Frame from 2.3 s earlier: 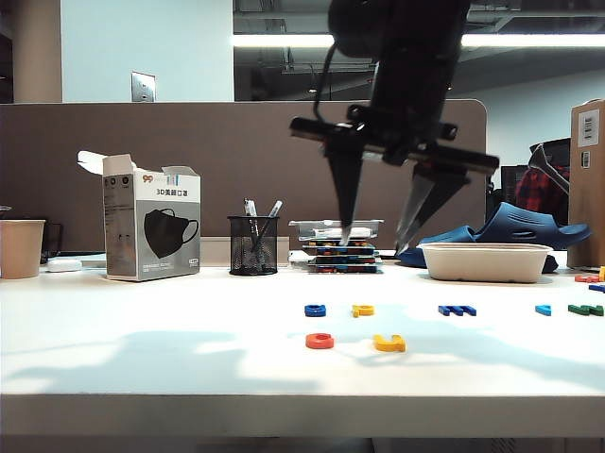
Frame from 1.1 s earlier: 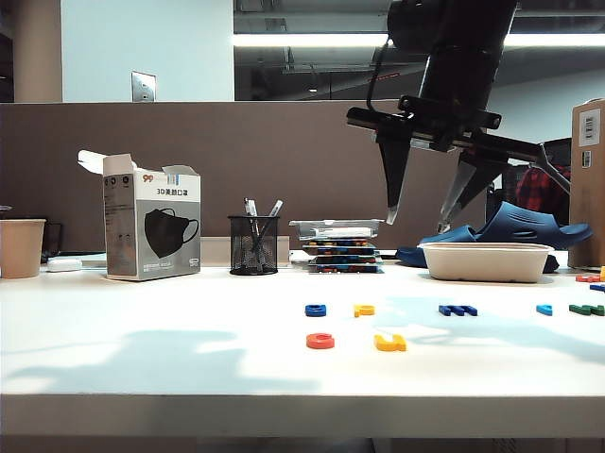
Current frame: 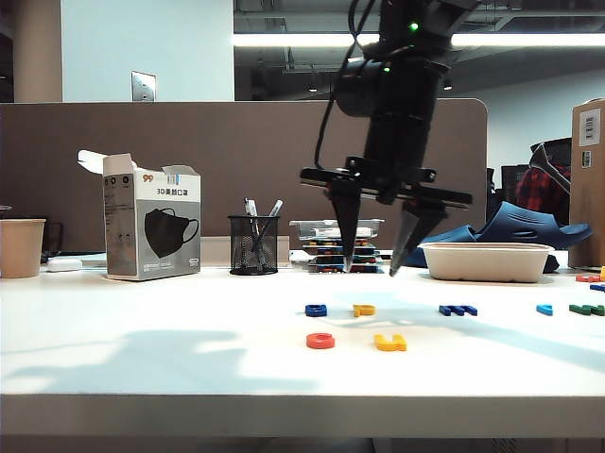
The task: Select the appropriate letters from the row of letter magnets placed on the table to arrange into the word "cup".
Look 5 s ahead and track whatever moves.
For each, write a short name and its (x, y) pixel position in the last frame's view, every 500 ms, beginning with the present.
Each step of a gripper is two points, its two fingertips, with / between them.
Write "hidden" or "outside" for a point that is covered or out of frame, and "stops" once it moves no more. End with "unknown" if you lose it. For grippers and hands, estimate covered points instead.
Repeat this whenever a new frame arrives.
yellow letter p magnet: (363, 310) (363, 310) (363, 310) (363, 310) (362, 310) (360, 310) (360, 310) (359, 310) (360, 299) (375, 259) (407, 224)
robot's right gripper: (344, 266)/(387, 272) (339, 281)/(382, 284) (340, 305)/(383, 307) (338, 308)/(380, 311) (336, 312)/(368, 314) (340, 312)/(368, 314) (343, 312)/(365, 314) (343, 312)/(365, 313) (343, 294)/(366, 295) (358, 260)/(380, 262) (388, 211)/(410, 213)

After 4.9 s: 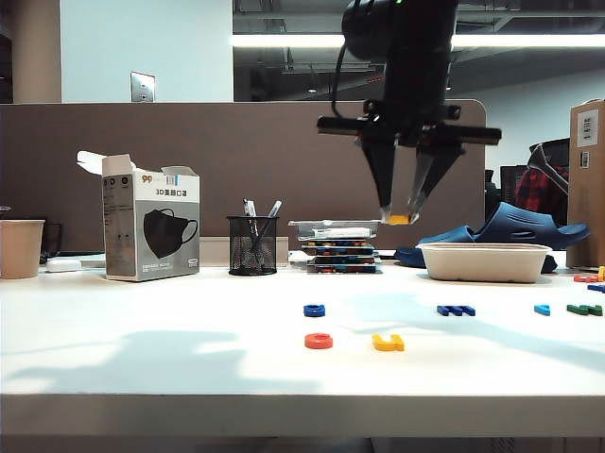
yellow letter p magnet: (398, 220) (435, 237) (464, 268) (478, 323) (471, 337) (468, 343) stops
robot's right gripper: (382, 220)/(405, 221) (419, 219)/(443, 220) (448, 272)/(475, 273) (460, 320)/(488, 320) (443, 325)/(472, 327) (452, 341)/(482, 343) (449, 340)/(478, 342) (449, 340)/(478, 342) (440, 339)/(483, 342) (426, 336)/(495, 341) (416, 310)/(484, 315)

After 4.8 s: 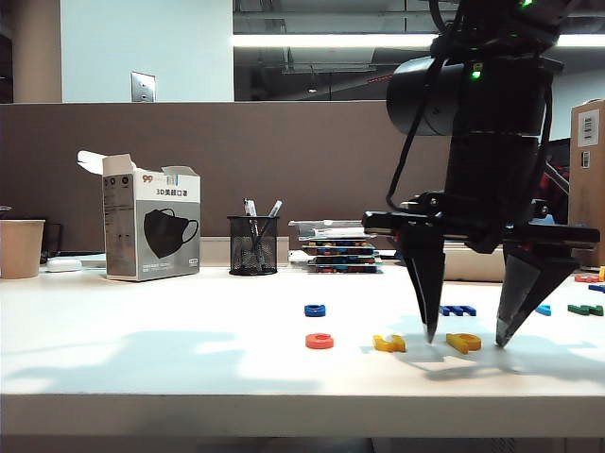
robot's right gripper: (427, 336)/(496, 340) (399, 261)/(460, 266) (452, 186)/(454, 186) (536, 106)/(538, 106) outside outside outside outside outside outside outside

